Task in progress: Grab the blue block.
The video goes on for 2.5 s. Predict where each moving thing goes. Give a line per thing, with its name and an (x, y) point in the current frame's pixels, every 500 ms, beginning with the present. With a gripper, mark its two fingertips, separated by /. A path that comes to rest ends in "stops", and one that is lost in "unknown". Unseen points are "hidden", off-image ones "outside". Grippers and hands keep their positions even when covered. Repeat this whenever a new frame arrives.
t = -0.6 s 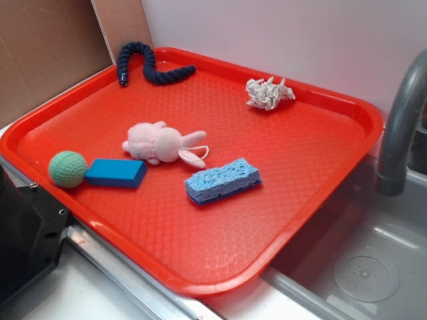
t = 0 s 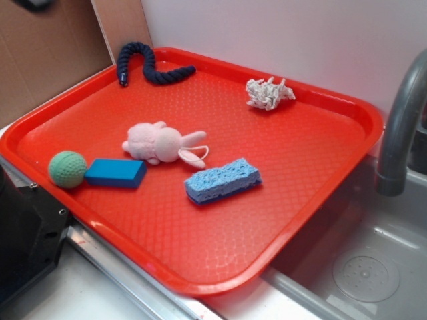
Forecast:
blue rectangular block: (115, 173) (115, 173) (115, 173) (117, 180) (116, 183) (77, 97)
green dimpled ball: (67, 169) (67, 169) (67, 169) (67, 169) (67, 169) (53, 159)
robot's right gripper: outside/(53, 7) (106, 112)/(114, 138) (100, 142)/(106, 171) (119, 167)/(117, 202) (117, 173)/(121, 199) (74, 95)/(95, 112)

